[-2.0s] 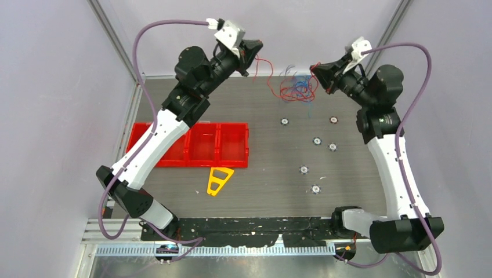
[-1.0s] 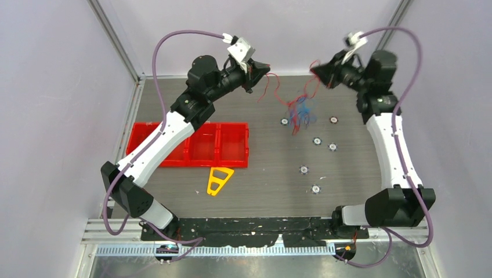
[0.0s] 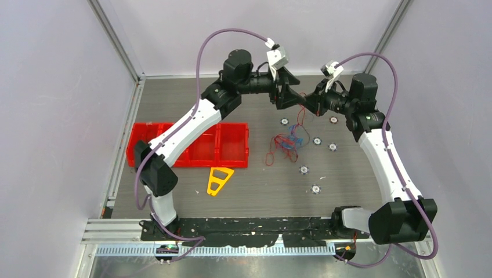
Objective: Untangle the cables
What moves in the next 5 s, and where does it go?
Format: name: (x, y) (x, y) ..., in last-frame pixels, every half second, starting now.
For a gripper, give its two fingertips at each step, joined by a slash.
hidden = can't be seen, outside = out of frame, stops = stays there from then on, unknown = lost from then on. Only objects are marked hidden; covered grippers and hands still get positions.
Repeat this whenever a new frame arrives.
long red cable: (288, 138) (284, 139) (289, 120) (281, 98) (272, 83) (270, 81) (254, 87) (267, 98) (272, 118) (272, 134) (269, 124)
robot's left gripper: (301, 84)/(306, 100) (304, 102)/(304, 102) (308, 90)/(309, 91) (283, 36)/(283, 36) (274, 24)/(274, 24) (270, 20)/(270, 20) (238, 48)/(238, 48) (255, 103)/(255, 104) (264, 95)/(268, 108) (275, 96)/(278, 105) (268, 90)/(268, 90)
robot's right gripper: (299, 100)/(300, 100) (299, 105)/(300, 104) (290, 115)/(292, 114) (295, 129)/(300, 128) (286, 126)/(297, 114) (260, 150)/(266, 133) (258, 123)/(258, 122) (263, 95)/(263, 94) (262, 92)/(263, 91) (263, 87)/(263, 87) (264, 91)/(272, 77)

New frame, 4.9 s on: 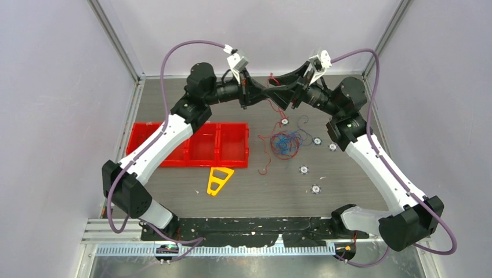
long red cable: (272, 127) (237, 97) (187, 80) (157, 76) (147, 79) (142, 77) (142, 71) (142, 69) (156, 97) (165, 117) (163, 131)
robot's left gripper: (272, 92)/(272, 93) (229, 62)/(229, 62) (173, 48)/(174, 48) (135, 62)/(136, 62) (132, 52)/(133, 52) (126, 39)/(127, 39) (106, 20)/(107, 20) (119, 33)/(119, 33) (149, 78)/(149, 78) (159, 104)/(159, 104) (146, 127)/(146, 127)
robot's right gripper: (263, 89)/(270, 79) (279, 110)/(292, 96) (279, 123)/(292, 110) (279, 125)/(291, 112) (279, 127)/(291, 115) stops

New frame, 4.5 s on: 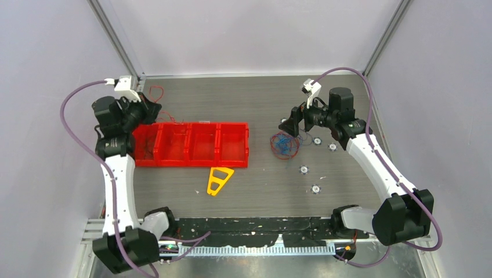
long red cable: (165, 119) (163, 133) (164, 141) (168, 143) (172, 145) stops
blue cable: (284, 144) (284, 144) (284, 144) (284, 144) (284, 144) (284, 144) (283, 144) (281, 143) (281, 145) (279, 142) (279, 130)
purple cable: (299, 137) (299, 137) (299, 137) (299, 137) (299, 137) (298, 138) (293, 140) (287, 139) stops
robot's left gripper: (159, 105)/(159, 105) (145, 128)/(145, 128) (160, 127)/(161, 127) (171, 140)/(172, 140) (170, 144)/(178, 146) (183, 108)/(200, 118) (246, 123)/(256, 134) (270, 126)/(272, 135) (279, 138)/(279, 145) (276, 141)/(276, 141) (266, 98)/(267, 98)
robot's right gripper: (280, 126)/(293, 115) (281, 127)/(295, 116) (281, 128)/(294, 117) (281, 130)/(295, 119) (282, 131)/(295, 119) (287, 144)/(301, 133) (291, 149)/(300, 142) (292, 137)/(293, 137) (291, 139)/(291, 139) (291, 140)/(291, 139) (298, 144)/(298, 144)

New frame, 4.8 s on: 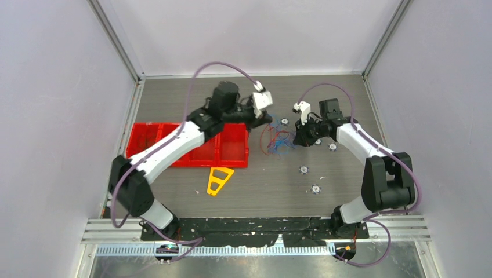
coiled red cable: (274, 139) (281, 144) (283, 150) (264, 154) stops
blue cable: (278, 136) (281, 117) (281, 104) (270, 110) (263, 95) (215, 56) (208, 83) (204, 99) (201, 116) (201, 134) (202, 147)
blue cable: (282, 143) (295, 142) (299, 144) (270, 151) (274, 151) stops
purple cable: (284, 141) (294, 139) (300, 140) (289, 151) stops
robot's left gripper: (272, 120)/(272, 120) (257, 65)/(258, 66) (264, 55)/(264, 55) (275, 71)/(275, 71) (272, 54)/(272, 54) outside (205, 56)/(206, 56) (203, 78)/(204, 79) (195, 81)/(195, 81) (203, 123)/(203, 123) (204, 140)/(206, 141)
robot's right gripper: (294, 142)/(295, 141) (308, 146)/(309, 146) (311, 149)/(322, 142) (278, 123)/(289, 106) (260, 126)/(266, 119) (281, 134)/(288, 131) (284, 132)/(295, 126) (286, 135)/(297, 128) (286, 135)/(298, 128) (287, 137)/(298, 130) (288, 140)/(300, 133)

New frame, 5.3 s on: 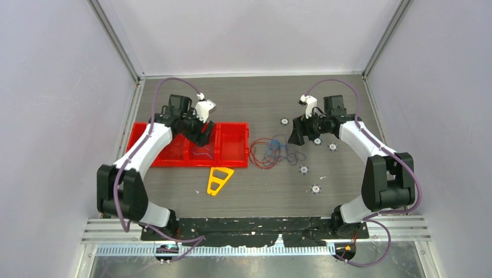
blue cable: (274, 149) (274, 149) (276, 144) (278, 137) (280, 136) (281, 135) (281, 135) (285, 136) (284, 142) (289, 148) (293, 156)
purple cable: (291, 153) (291, 154) (291, 154) (291, 150) (291, 150) (292, 150) (292, 150) (293, 149) (277, 130) (265, 104) (268, 103)
robot's left gripper: (199, 133)/(209, 142) (202, 108)/(217, 123) (215, 98)/(228, 116) (260, 131)/(262, 145) (266, 142)/(268, 147) (270, 151)/(273, 158) (269, 150)/(273, 157) (273, 150)/(274, 150) (273, 117)/(273, 118) (262, 75)/(262, 75) (263, 74)/(263, 75)
robot's right gripper: (289, 141)/(301, 134) (275, 145)/(286, 137) (279, 140)/(280, 140) (280, 125)/(281, 125) (283, 124)/(284, 123) (285, 122)/(285, 122) (286, 122)/(286, 122) (290, 122)/(290, 122) (296, 136)/(297, 136) (305, 146)/(305, 146) (296, 142)/(309, 134)

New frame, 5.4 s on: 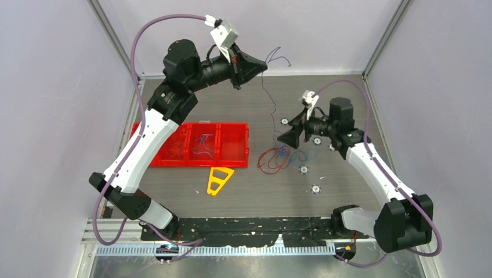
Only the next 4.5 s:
purple cable: (273, 102) (264, 77) (245, 78) (236, 83) (238, 83) (244, 89) (260, 95) (252, 104) (237, 118) (229, 132)
robot's left gripper: (268, 65)/(268, 66) (246, 17)/(247, 17) outside outside outside outside (219, 55)/(219, 55) (224, 90)/(224, 90) (227, 116)/(227, 117) (221, 127)/(221, 127)
robot's right gripper: (278, 138)/(288, 124) (273, 147)/(277, 143) (287, 153)/(294, 150) (285, 153)/(296, 147) (265, 141)/(273, 127) (264, 129)/(264, 128) (285, 78)/(286, 77) (267, 101)/(267, 101) (234, 115)/(234, 114) (224, 124)/(226, 123)

